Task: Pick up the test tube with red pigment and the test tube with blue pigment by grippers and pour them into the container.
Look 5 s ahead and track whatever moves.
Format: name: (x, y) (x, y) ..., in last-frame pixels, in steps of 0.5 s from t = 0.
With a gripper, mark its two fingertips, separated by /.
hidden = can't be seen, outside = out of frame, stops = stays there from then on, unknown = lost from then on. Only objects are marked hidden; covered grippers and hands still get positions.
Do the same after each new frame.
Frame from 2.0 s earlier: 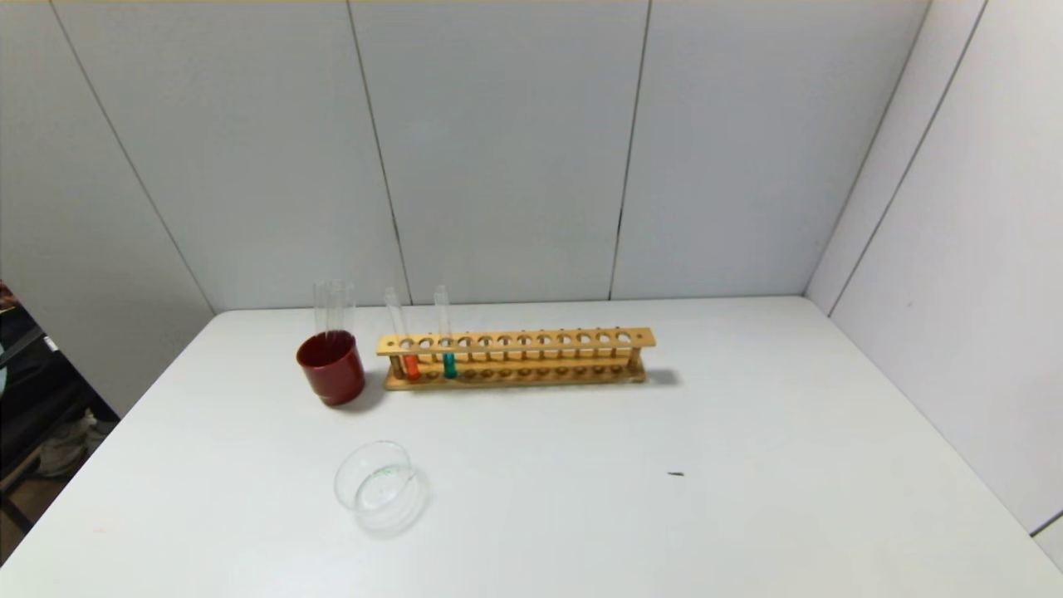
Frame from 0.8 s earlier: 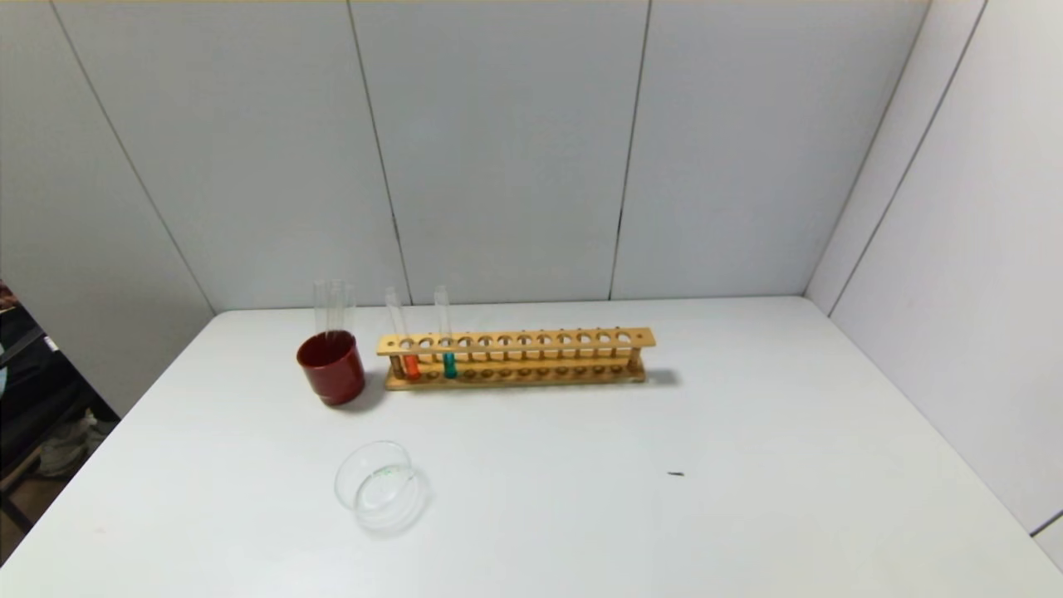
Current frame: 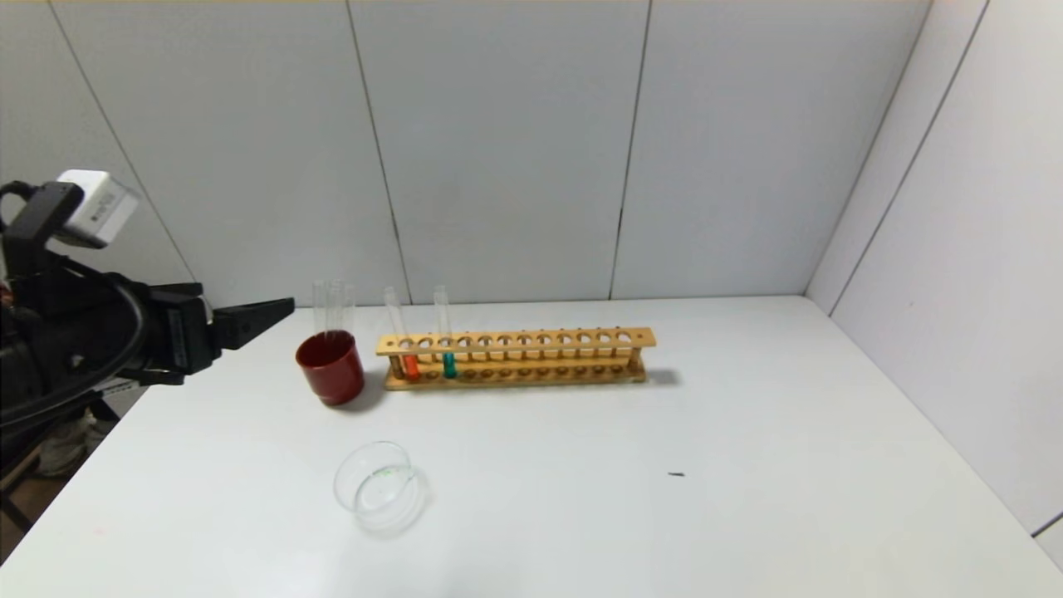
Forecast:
test tube with red liquid: (402, 334) (402, 334) (402, 334) (402, 334) (402, 334) (402, 331) (398, 309) (378, 280) (332, 326) (320, 352) (299, 379)
robot's left gripper: (187, 283)/(275, 294) (276, 297)/(347, 302) (330, 303)/(393, 306) (347, 295)/(408, 297) (374, 300)/(426, 303) (395, 301)/(407, 302) (395, 279)/(405, 280) (377, 217)/(388, 218) (342, 272)/(354, 277) (335, 323)/(342, 334) (323, 357)/(326, 372)

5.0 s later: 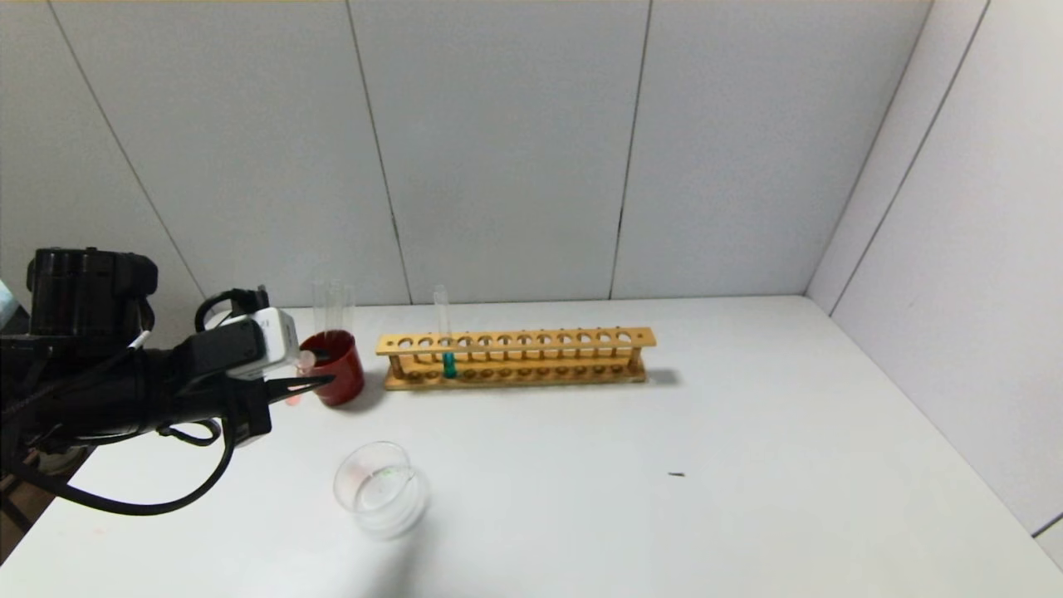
test tube with red liquid: (299, 379) (293, 376) (307, 374) (321, 376) (330, 380) (334, 378) (331, 368) (334, 364) (335, 361) stops
robot's left gripper: (323, 357)/(326, 372) (319, 367)/(318, 381) (333, 377)/(329, 390) (348, 381)/(343, 393) (354, 384)/(348, 395) (352, 384)/(344, 393) (354, 377)/(346, 386) (358, 378)/(350, 387) (361, 372)/(352, 380) (356, 364)/(347, 372) (357, 364)/(348, 372)

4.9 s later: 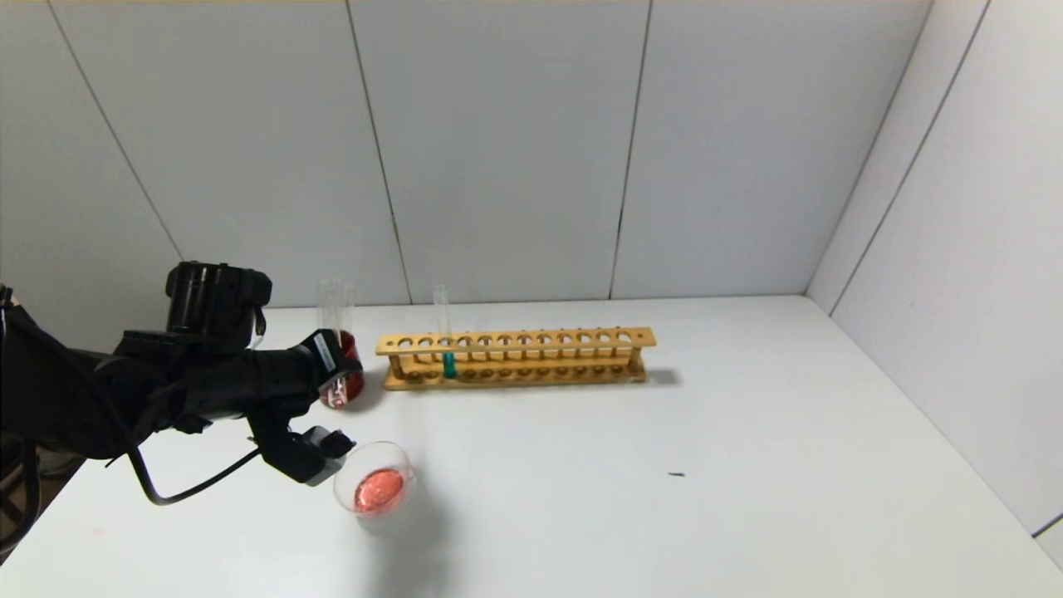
test tube with red liquid: (334, 355) (337, 355) (336, 355) (332, 339) (328, 328) (290, 310) (246, 296) (249, 283) (285, 293) (300, 314) (306, 327)
robot's left gripper: (355, 364)/(346, 372) (358, 366)/(349, 373) (357, 367)/(347, 374) (353, 357)/(342, 364) (351, 348)/(340, 354) (324, 322)/(317, 333) (246, 261)/(253, 275) (250, 222)/(263, 226) (289, 258)/(300, 260) (299, 274)/(310, 276) (300, 288)/(310, 290)

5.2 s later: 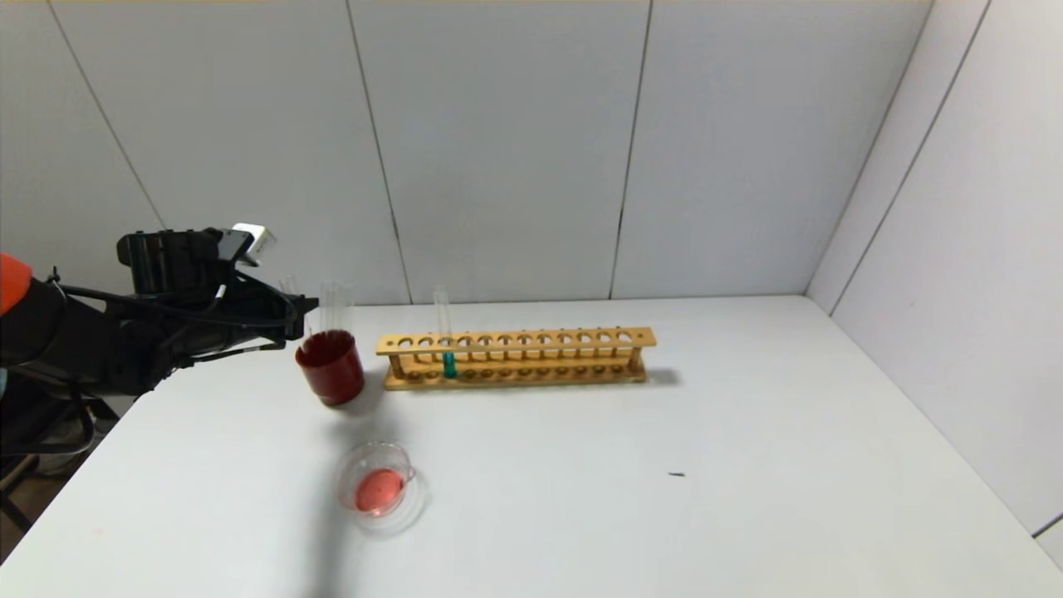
test tube with blue liquid: (445, 332) (445, 332) (445, 332) (445, 332) (445, 332) (445, 332) (445, 332) (444, 331) (435, 305) (414, 240) (384, 236)
robot's left gripper: (303, 295)/(313, 297) (298, 295)/(321, 298) (269, 267)/(330, 278) (327, 270)/(392, 295) (379, 284)/(440, 312) (412, 285)/(467, 309) (423, 287)/(471, 307) (442, 294)/(454, 299) (448, 279)/(456, 282) (434, 190)/(444, 194) (383, 177)/(395, 183)

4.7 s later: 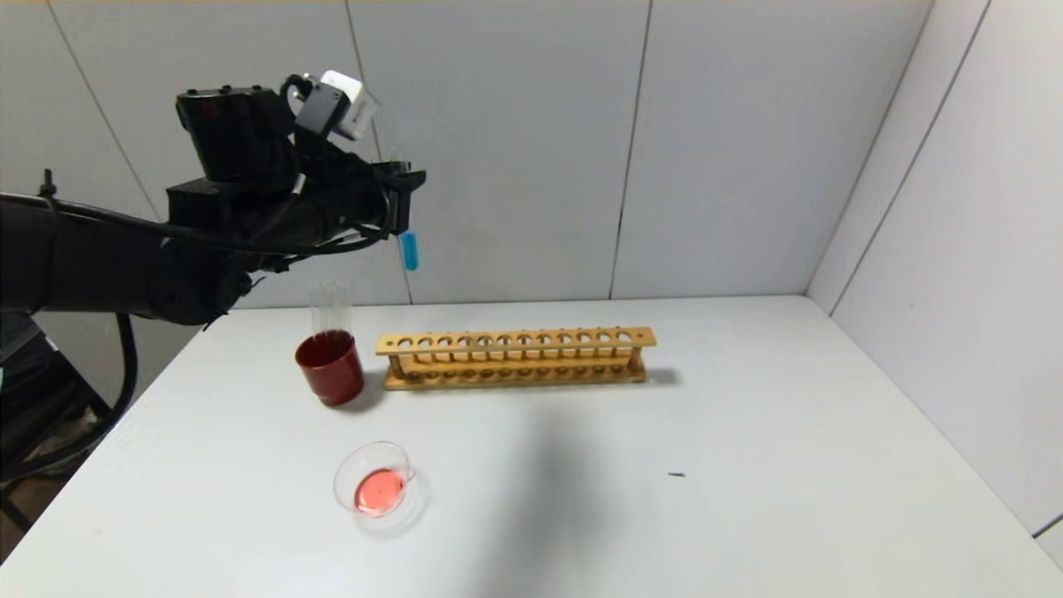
test tube with blue liquid: (404, 209) (366, 259) (329, 294) (328, 318) (341, 349) (321, 363) (317, 359) (321, 362) stops
robot's left gripper: (411, 162)/(422, 166) (370, 219)/(381, 227) (329, 258)/(339, 266) (352, 288)/(357, 300) (377, 331)/(380, 344) (346, 357)/(347, 370) (347, 355)/(347, 367) (350, 363)/(349, 375) (352, 391)/(349, 402) (344, 381)/(341, 392) (349, 381)/(345, 391)

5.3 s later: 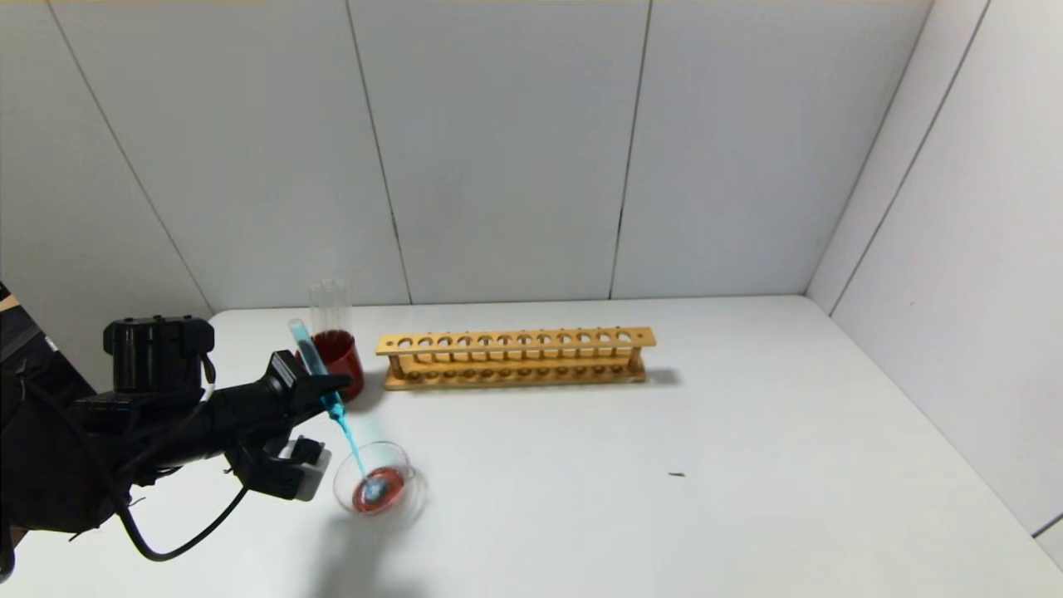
test tube with blue liquid: (319, 369) (322, 367) (322, 362) (322, 355) (322, 347) (319, 330) (316, 314) (289, 315) (262, 316) (280, 300) (311, 299)
robot's left gripper: (347, 380)/(343, 390) (349, 380)/(345, 390) (352, 378)/(347, 388) (360, 379)/(355, 388) (351, 366)/(345, 374) (349, 359)/(344, 367) (350, 338)/(345, 345) (347, 334)/(341, 341) (303, 301)/(305, 314) (290, 265)/(302, 273) (309, 254)/(321, 258)

